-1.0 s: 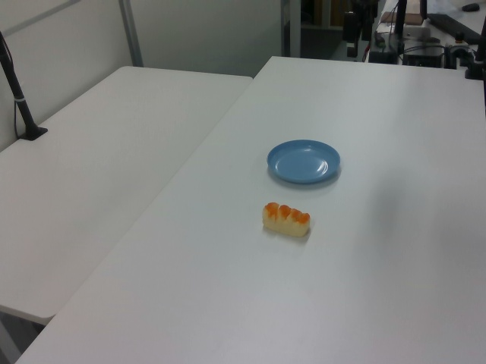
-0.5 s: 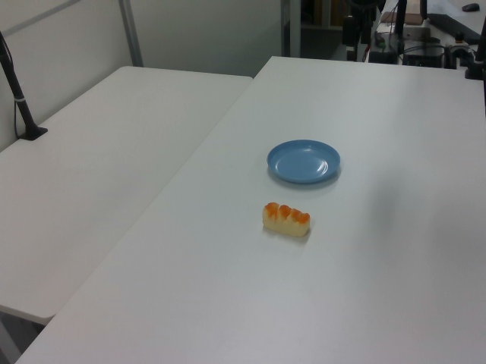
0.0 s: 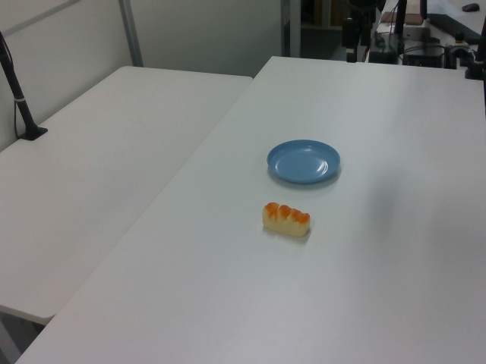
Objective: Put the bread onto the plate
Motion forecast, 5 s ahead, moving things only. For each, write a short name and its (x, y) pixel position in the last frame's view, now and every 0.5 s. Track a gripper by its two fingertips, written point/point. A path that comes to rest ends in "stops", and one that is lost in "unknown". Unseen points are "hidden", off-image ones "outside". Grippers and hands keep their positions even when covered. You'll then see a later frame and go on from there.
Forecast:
bread loaf: (286, 220) (286, 220) (286, 220) (286, 220) (286, 220) (286, 220) (284, 221) (288, 193) (297, 162) (304, 150) (306, 154)
gripper: (365, 46)/(352, 62) (364, 48)/(351, 64) (362, 51)/(350, 67) (336, 96)/(326, 114) (303, 169)/(288, 190) (292, 210)/(276, 232) (289, 217)/(280, 229) (291, 194)/(287, 201) (298, 160)/(294, 166) (309, 139)/(306, 147) (310, 136)/(301, 157)

